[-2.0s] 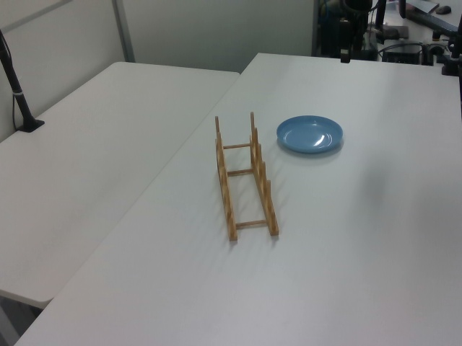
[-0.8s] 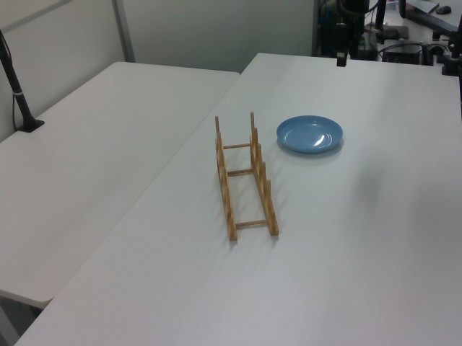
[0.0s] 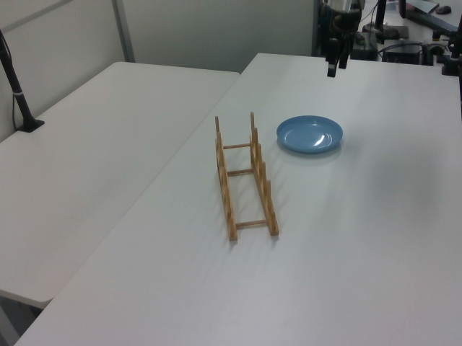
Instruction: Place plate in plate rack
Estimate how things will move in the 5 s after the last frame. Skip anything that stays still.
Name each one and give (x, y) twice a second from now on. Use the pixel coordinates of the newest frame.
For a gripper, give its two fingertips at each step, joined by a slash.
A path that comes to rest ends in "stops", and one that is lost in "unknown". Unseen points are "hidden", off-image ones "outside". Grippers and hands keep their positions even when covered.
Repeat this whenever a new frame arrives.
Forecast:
blue plate: (310, 134) (310, 134) (310, 134) (310, 134) (310, 133) (310, 133) (310, 133) (311, 133) (308, 131) (303, 127) (298, 94)
gripper: (342, 70)/(331, 78) (335, 89)/(326, 96) (334, 105)/(327, 112) (331, 112)/(324, 118) (326, 113)/(321, 117) (324, 115)/(321, 118) (324, 116)/(321, 118) (323, 120)/(321, 123) (319, 118)/(318, 119) (315, 110)/(314, 110) (312, 79)/(311, 79)

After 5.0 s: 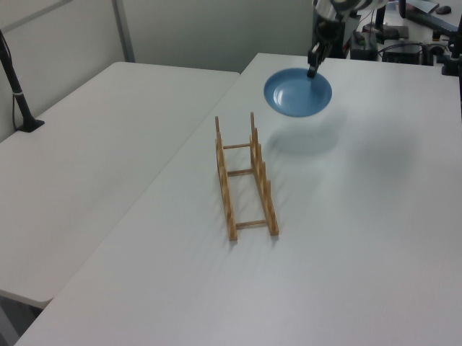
blue plate: (297, 92) (285, 47) (259, 28) (247, 42) (240, 54) (240, 74) (242, 88) (247, 97) (250, 108) (253, 122) (251, 131)
gripper: (312, 77)/(311, 77) (299, 27)/(299, 27) (273, 1)/(273, 2) (259, 13)/(258, 14) (249, 17)/(249, 18) (247, 38)/(247, 40) (248, 51)/(248, 52) (252, 58)/(251, 60) (253, 68)/(253, 70) (254, 67)/(253, 86) (255, 62)/(249, 95)

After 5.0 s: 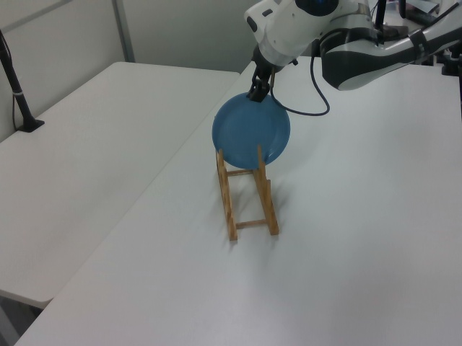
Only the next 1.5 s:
blue plate: (251, 130) (245, 132) (238, 135) (238, 135)
gripper: (255, 62)/(250, 95) (257, 71)/(237, 92) (267, 70)/(245, 79) (310, 58)/(294, 68)

